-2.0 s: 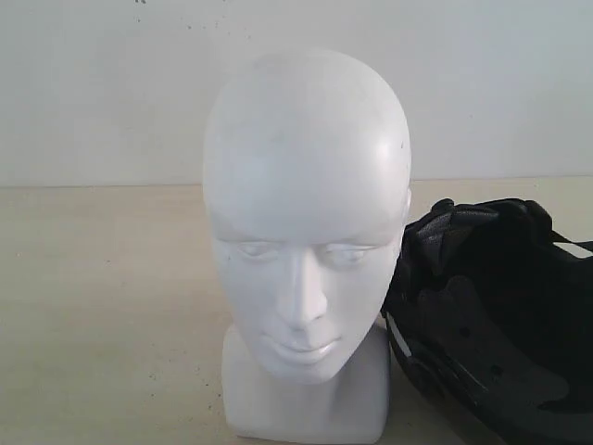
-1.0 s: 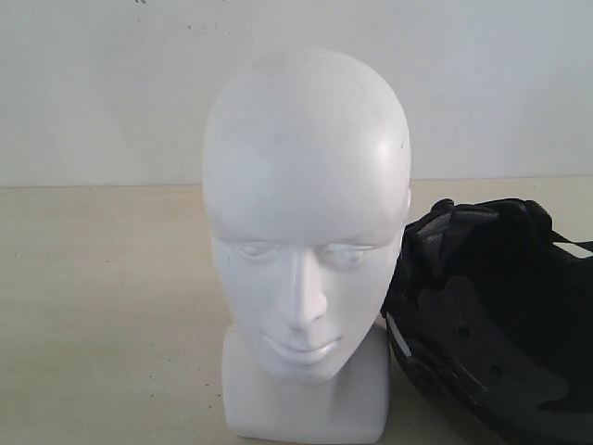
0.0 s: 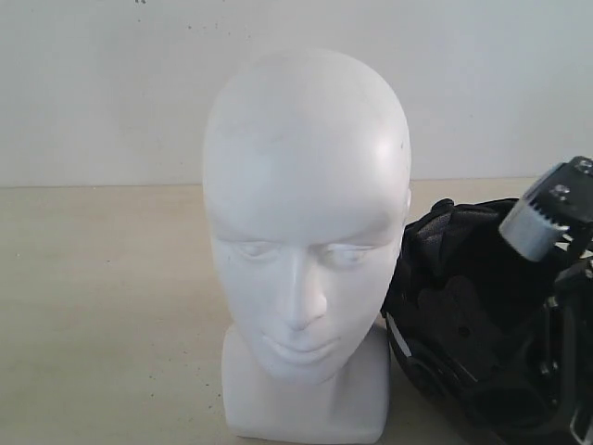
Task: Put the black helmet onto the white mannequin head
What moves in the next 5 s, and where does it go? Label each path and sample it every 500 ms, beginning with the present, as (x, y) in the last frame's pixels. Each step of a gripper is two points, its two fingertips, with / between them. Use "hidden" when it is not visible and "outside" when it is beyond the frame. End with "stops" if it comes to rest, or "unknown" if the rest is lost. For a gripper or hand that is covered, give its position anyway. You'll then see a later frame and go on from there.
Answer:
black helmet with visor: (502, 322) (502, 322) (502, 322) (502, 322) (504, 321) (507, 327) (505, 363) (536, 343) (576, 234) (579, 113) (580, 17)
robot's right gripper: (470, 408)/(501, 357) (446, 398)/(483, 347) (450, 416)/(489, 367) (430, 421)/(470, 379) (432, 431)/(466, 397) (436, 406)/(464, 384) (473, 438)/(497, 418) (522, 421)/(546, 397) outside outside outside

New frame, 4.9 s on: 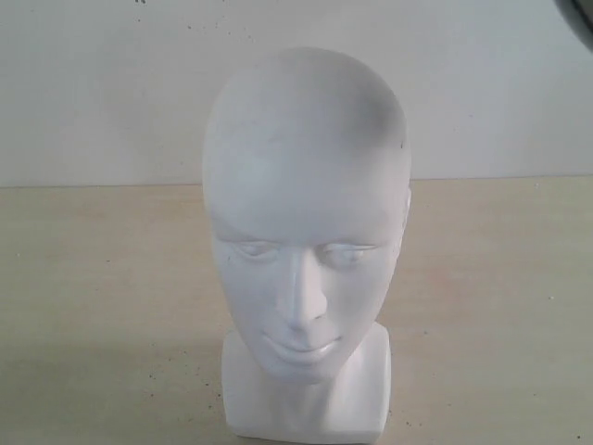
black helmet with visor: (580, 17) hidden hidden hidden hidden (127, 16) (157, 43) (180, 50) (205, 54) (214, 53) (243, 52)

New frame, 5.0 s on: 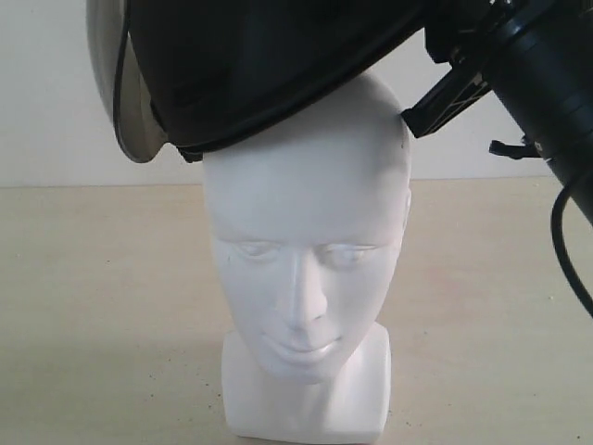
black helmet with visor: (243, 52) (259, 57) (273, 65) (276, 66) (279, 66) (276, 82) (267, 108) (269, 124) (278, 133) (269, 125) (269, 125)
robot's right gripper: outside outside outside/(420, 16) outside/(422, 36) outside/(421, 37) outside/(422, 36) outside/(417, 39) (462, 83)/(430, 133) (469, 119)/(450, 149) (532, 83)/(532, 84) outside

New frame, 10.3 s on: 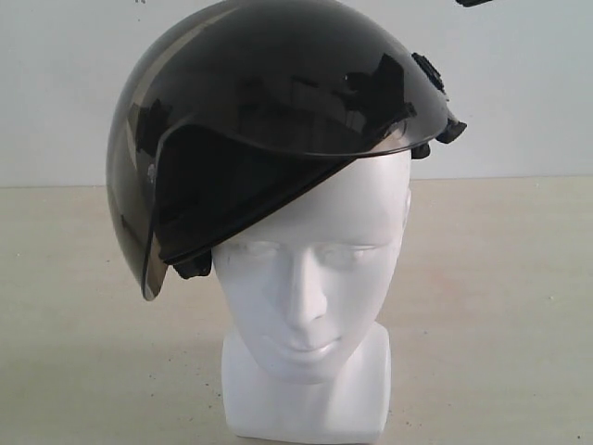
robot's right gripper: outside (419, 5)/(420, 5) (421, 9)/(421, 9) (404, 25)/(404, 25) (406, 43)/(407, 43) (417, 52)/(417, 52) (440, 92)/(440, 92) (476, 40)/(508, 67) (433, 109)/(451, 143) (437, 124)/(437, 125) (445, 156)/(446, 156)

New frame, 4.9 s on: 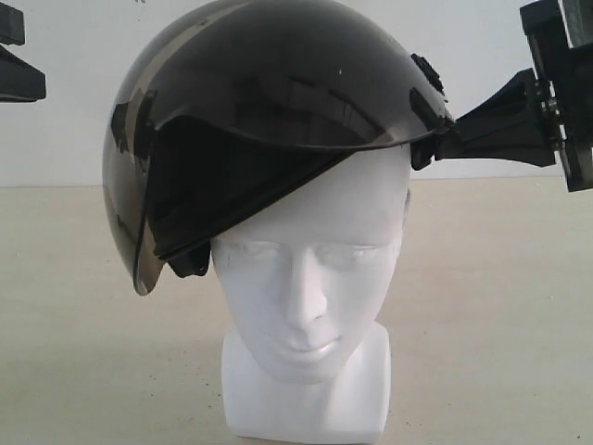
black helmet with visor: (267, 121) (285, 97) (289, 93) (289, 92) (289, 92) (289, 92) (289, 92) (289, 92) (289, 92) (292, 97) (300, 107)
robot's left gripper: outside (1, 55)/(4, 53) (1, 52)/(4, 50) (1, 51)/(4, 49) (2, 53)/(5, 51) (16, 28)/(19, 26) (80, 5)/(82, 3) (114, 42)/(115, 40) (128, 36)/(129, 34) (136, 20)/(137, 17) (127, 52)/(129, 50)
robot's right gripper: (443, 149)/(443, 150) (457, 183)/(457, 184) (455, 213)/(455, 213) (446, 203)/(481, 233) (478, 209)/(522, 233) (556, 28)/(557, 29) outside outside outside (340, 5)/(340, 6) (337, 28)/(338, 28)

